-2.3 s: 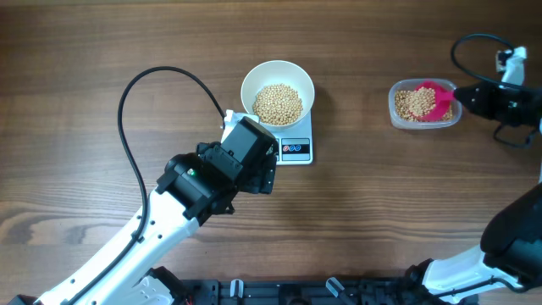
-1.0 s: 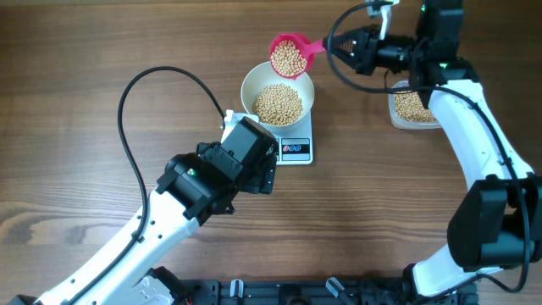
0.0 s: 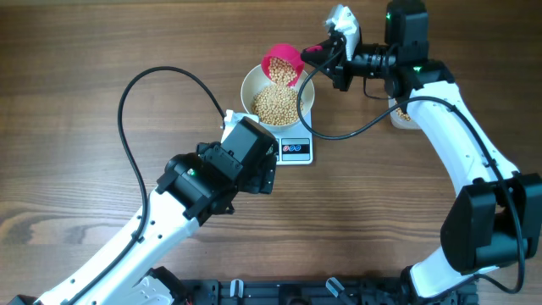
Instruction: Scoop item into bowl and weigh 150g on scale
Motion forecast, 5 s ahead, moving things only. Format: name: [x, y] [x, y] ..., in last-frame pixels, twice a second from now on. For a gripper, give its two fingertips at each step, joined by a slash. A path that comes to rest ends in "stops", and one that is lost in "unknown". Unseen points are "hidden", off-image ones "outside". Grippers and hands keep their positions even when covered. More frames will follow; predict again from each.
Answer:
pink plastic scoop: [287, 63] [289, 63] [289, 63] [283, 66] [285, 67] [288, 65] [289, 64] [292, 56] [297, 44] hidden hidden
robot's right gripper: [303, 55]/[303, 55] [305, 55]/[305, 55] [302, 56]/[303, 56] [291, 61]/[291, 60] [296, 61]/[296, 61] [299, 55]/[299, 55] [300, 59]/[300, 59] [290, 66]/[290, 66] [348, 25]/[348, 25] [447, 70]/[447, 70] [421, 80]/[421, 80]

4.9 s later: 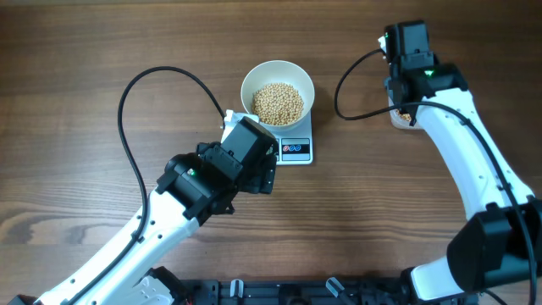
pink plastic scoop: hidden hidden [439, 95] hidden [426, 104] [426, 104] [427, 103] [427, 103] [427, 102] [430, 101] [432, 95]
robot's right gripper: [422, 79]/[423, 78] [426, 77]/[426, 77] [425, 84]/[425, 84] [405, 90]/[406, 90] [403, 87]/[403, 87] [409, 84]/[409, 84] [417, 84]/[418, 84] [430, 86]/[431, 86] [439, 89]/[440, 89] [449, 89]/[449, 89] [461, 86]/[461, 86]

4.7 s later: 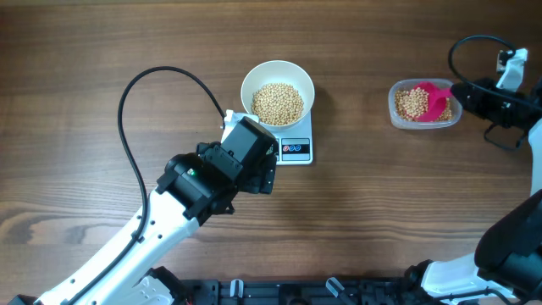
pink plastic scoop: [431, 100] [433, 91] [418, 51] [342, 50] [300, 54] [296, 57] [293, 59] [291, 60] [294, 62] [298, 64] [298, 65]
robot's right gripper: [455, 89]/[455, 89] [462, 83]/[462, 83] [452, 44]/[452, 44] [364, 31]/[364, 31] [319, 45]/[319, 44] [318, 47]/[318, 46] [310, 50]/[310, 50] [310, 50]/[310, 50] [310, 50]/[310, 50] [311, 57]/[311, 57] [311, 56]/[312, 55]

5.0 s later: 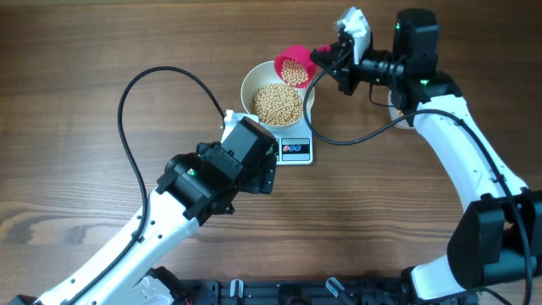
pink plastic scoop: [298, 65] [292, 69] [291, 73] [291, 75] [292, 73] [293, 74] [293, 75] [293, 75] [291, 77] [289, 79] [288, 80]
robot's right gripper: [311, 56]/[312, 55] [304, 59]/[304, 59] [302, 65]/[302, 65] [303, 65]/[303, 65] [302, 64]/[302, 64] [304, 65]/[304, 65] [304, 65]/[304, 64] [304, 65]/[304, 64] [302, 67]/[302, 67] stops

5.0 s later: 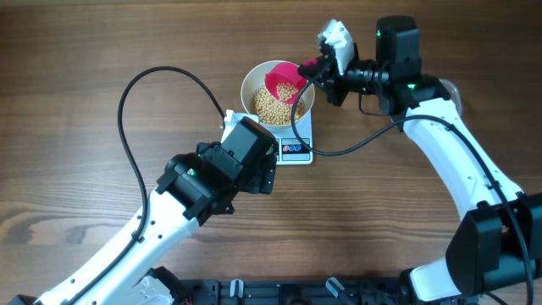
pink plastic scoop: [288, 80] [289, 80] [288, 82] [294, 80] [294, 80] [299, 71] [374, 52] [447, 72] [461, 91] [458, 94] [456, 98]
robot's right gripper: [301, 69]/[301, 69] [301, 69]/[302, 69] [303, 70]/[303, 70] [305, 69]/[305, 68] [305, 69]/[305, 68] [318, 54]/[318, 54] [413, 34]/[413, 34] [479, 65]/[480, 65] [477, 70]/[477, 70] [461, 66]/[462, 66] [455, 66]/[456, 66]

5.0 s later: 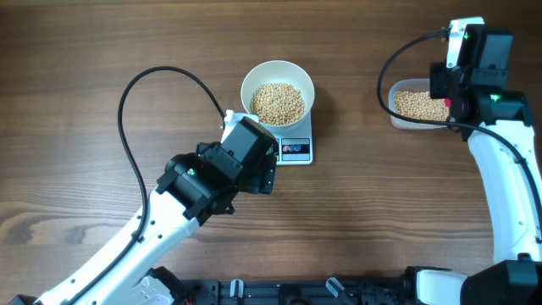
pink plastic scoop: [456, 98] [443, 103] [429, 108] stops
robot's right gripper: [455, 66]/[456, 66] [452, 83]/[452, 83] [451, 101]/[452, 102] [437, 102]/[455, 137] [424, 89]/[464, 105] [378, 128]/[415, 123] [381, 131]/[420, 125] [390, 165]/[440, 152] [391, 176]/[441, 166] [388, 174]/[434, 166] [388, 173]/[434, 167]

